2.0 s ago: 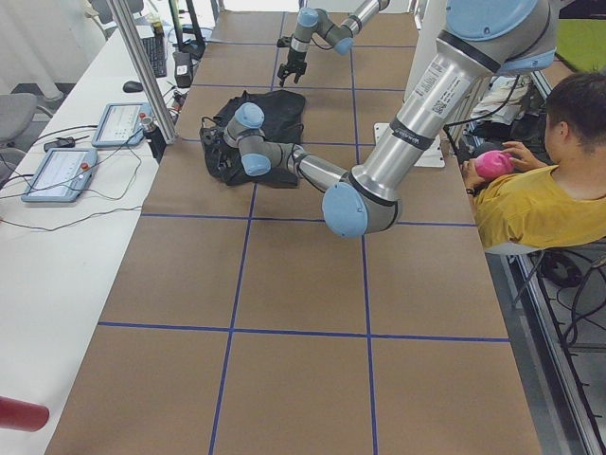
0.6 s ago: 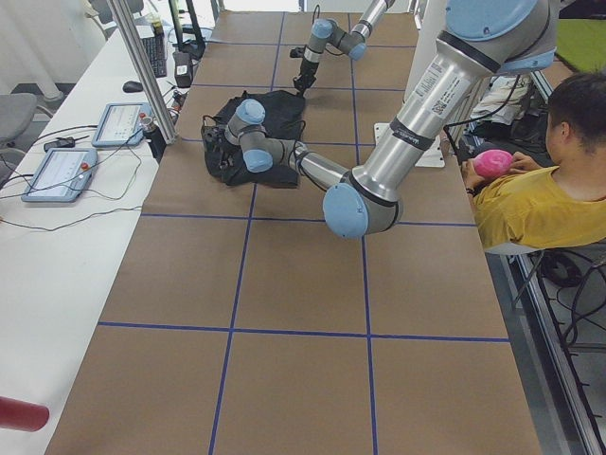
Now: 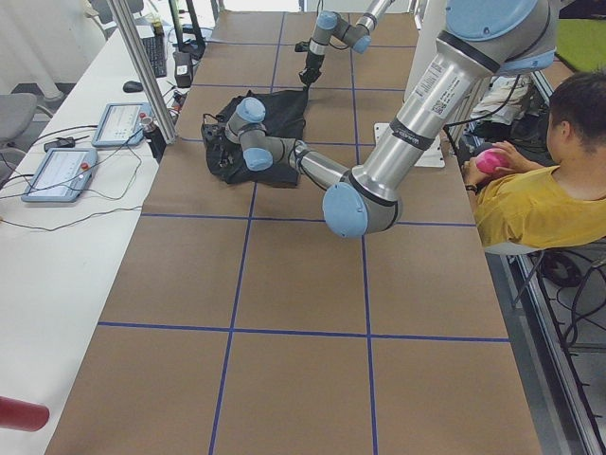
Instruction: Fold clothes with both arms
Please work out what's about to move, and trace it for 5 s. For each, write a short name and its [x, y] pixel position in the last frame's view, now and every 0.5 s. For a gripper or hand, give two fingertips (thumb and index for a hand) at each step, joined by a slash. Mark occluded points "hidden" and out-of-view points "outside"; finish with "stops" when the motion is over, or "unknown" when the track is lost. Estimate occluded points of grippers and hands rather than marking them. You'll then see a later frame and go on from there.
black shirt: [259, 138] [291, 129] [314, 123] [320, 122] [322, 121] [322, 121] [321, 122] [314, 123] [307, 125] [298, 128] [289, 131]
hand on the right: [498, 170]/[492, 146] [509, 167]/[495, 145] [513, 164]/[495, 146] [503, 160]/[490, 148] [501, 161]/[488, 150] [503, 164]/[487, 151] [506, 165]/[487, 152] [510, 162]/[490, 147] [513, 158]/[492, 143] [506, 152]/[490, 139] [499, 146]/[488, 135]
robot's left gripper: [219, 165]/[216, 150] [223, 158]/[220, 143] [239, 150]/[235, 135] [265, 147]/[261, 132] [296, 163]/[291, 150] [308, 171]/[303, 160] [309, 173]/[305, 164] [305, 166]/[305, 166] [267, 156]/[267, 156] [222, 148]/[222, 148] [208, 140]/[207, 136]
robot's right gripper: [306, 90]/[307, 90] [339, 87]/[339, 87] [386, 93]/[387, 92] [382, 93]/[389, 87] [358, 85]/[370, 79] [355, 83]/[366, 78] [354, 83]/[366, 78] [353, 83]/[364, 78] [349, 81]/[361, 76] [345, 77]/[358, 73] [340, 79]/[353, 75]

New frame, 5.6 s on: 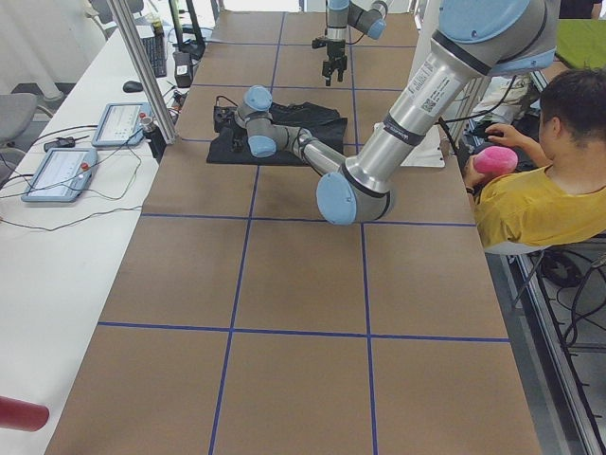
hand on the left: [487, 175]/[473, 157] [487, 175]/[473, 157] [485, 171]/[474, 154] [482, 165]/[477, 148] [479, 158]/[480, 142] [480, 160]/[479, 144] [484, 168]/[474, 151] stops
hand on the right: [490, 139]/[486, 131] [504, 149]/[495, 140] [511, 153]/[500, 142] [515, 154]/[504, 141] [518, 155]/[507, 140] [519, 156]/[508, 140] [518, 158]/[506, 142] [517, 158]/[506, 144] stops
robot's left gripper: [230, 148]/[229, 127] [245, 165]/[244, 143] [252, 175]/[251, 153] [255, 177]/[254, 155] stops
robot's right gripper: [329, 85]/[340, 81] [338, 97]/[340, 89] [338, 113]/[336, 104] [337, 118]/[335, 110] [339, 122]/[336, 114] [338, 119]/[338, 119] [334, 107]/[334, 107] [350, 107]/[350, 107] [345, 105]/[345, 102] [336, 109]/[343, 99] [327, 104]/[340, 99]

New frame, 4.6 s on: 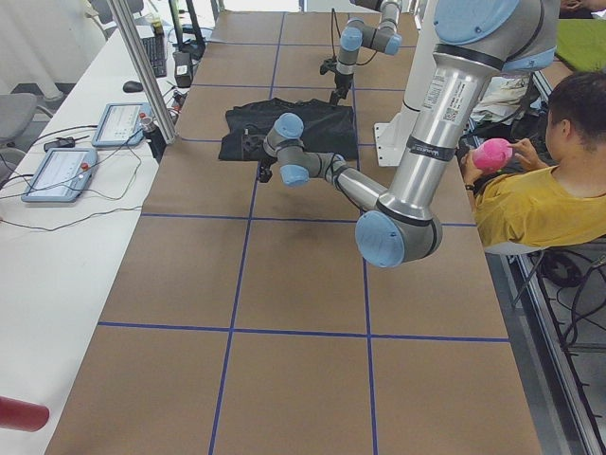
hand on the left: [481, 171]/[472, 151] [481, 172]/[471, 153] [481, 173]/[471, 154] [481, 173]/[471, 154] [481, 173]/[471, 154] [480, 173]/[470, 154] [479, 173]/[470, 154] [478, 173]/[469, 154] [478, 168]/[469, 150] [479, 160]/[470, 146] [479, 155]/[470, 144]
hand on the right: [515, 156]/[508, 145] [513, 156]/[504, 146] [512, 157]/[502, 146] [512, 157]/[502, 147] [512, 157]/[504, 146] [511, 160]/[504, 150] [509, 163]/[503, 154] [508, 165]/[501, 157] [509, 164]/[503, 154] [510, 162]/[507, 148] [511, 160]/[510, 143]
robot's left gripper: [258, 178]/[257, 156] [259, 178]/[258, 156] [259, 178]/[258, 156] [260, 178]/[259, 156] [259, 178]/[259, 156] [259, 177]/[259, 156] [263, 174]/[261, 152] [299, 161]/[294, 139] [337, 154]/[330, 136] [348, 157]/[342, 142] [353, 159]/[348, 146]

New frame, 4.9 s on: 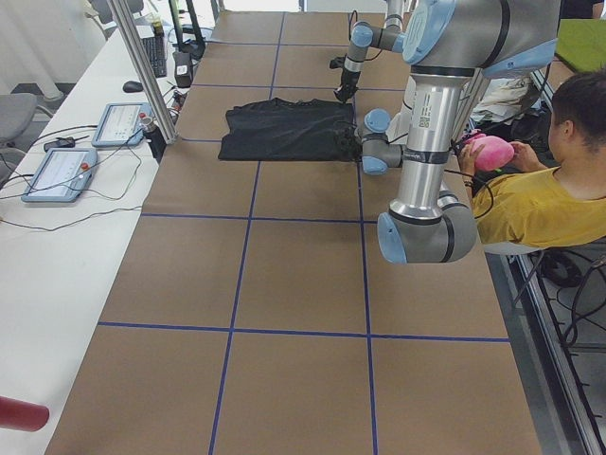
black shirt: [289, 131] [289, 131] [289, 131] [293, 129] [297, 127] [292, 127] [280, 128] [274, 129] [269, 130] stops
pink plush toy: [490, 153] [490, 152] [491, 152] [491, 153] [491, 155] [493, 158] [495, 162] [497, 161] [498, 161] [498, 163] hidden
hand on the left: [479, 154]/[471, 143] [480, 161]/[470, 146] [481, 168]/[469, 148] [480, 169]/[468, 149] [479, 170]/[468, 151] [480, 172]/[469, 153] [483, 175]/[472, 157] [492, 174]/[476, 154] [503, 171]/[480, 149] [497, 165]/[485, 149] outside
hand on the right: [511, 160]/[509, 143] [511, 161]/[511, 144] [511, 161]/[512, 145] [513, 158]/[510, 143] [514, 156]/[508, 142] [502, 151]/[496, 138] [480, 146]/[476, 133] [491, 155]/[483, 138] [506, 166]/[494, 145] [511, 164]/[500, 149] outside
robot's left gripper: [352, 158]/[347, 145] [354, 159]/[349, 148] [354, 156]/[352, 153] [354, 151]/[354, 151] [361, 133]/[361, 133] [337, 119]/[337, 118] [286, 125]/[286, 124] [243, 144]/[242, 143] [216, 159]/[209, 142] [220, 157]/[217, 135] [232, 187]/[241, 165]
robot's right gripper: [341, 107]/[342, 107] [341, 107]/[342, 106] [341, 106]/[341, 106] [341, 105]/[341, 105] [345, 93]/[345, 93] [335, 79]/[335, 79] [298, 81]/[299, 81] [258, 94]/[259, 94] [230, 96]/[240, 91] [229, 85]/[242, 78] [248, 51]/[254, 42]

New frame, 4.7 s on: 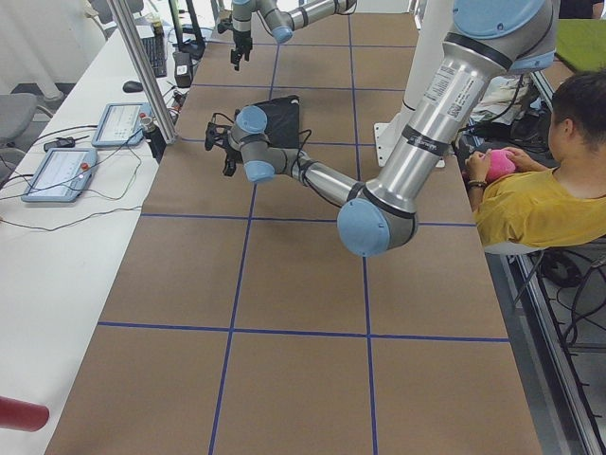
hand on the right: [510, 159]/[501, 151] outside outside [499, 162]/[492, 150] [496, 161]/[487, 150] [493, 159]/[482, 150] [492, 160]/[481, 151] [493, 161]/[481, 152] [493, 161]/[481, 151] [494, 160]/[482, 151] outside
robot's left gripper: [225, 170]/[228, 147] [237, 212]/[251, 190] [255, 272]/[272, 248] [265, 288]/[280, 260] [274, 297]/[288, 268] [274, 310]/[288, 280] stops
robot's right gripper: [238, 70]/[247, 61] [264, 35]/[267, 26] [293, 18]/[294, 9] [303, 15]/[303, 8] [312, 14]/[311, 6] stops

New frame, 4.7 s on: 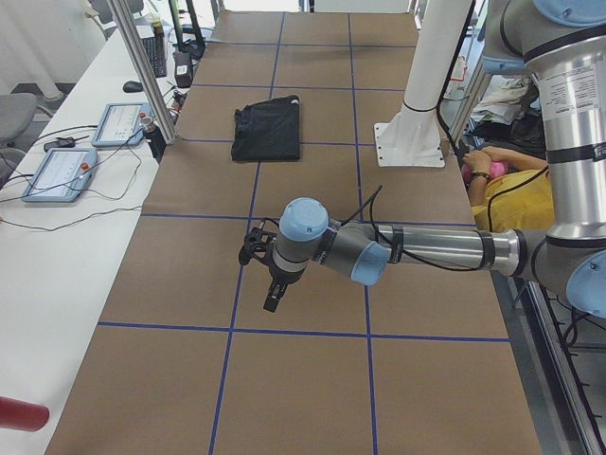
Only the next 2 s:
pink plush toy: [488, 171] [501, 162] [513, 154] [524, 148] hidden
hand on the left: [490, 163]/[479, 152] [495, 157]/[487, 147] [499, 151]/[495, 142] [502, 147]/[501, 138] outside

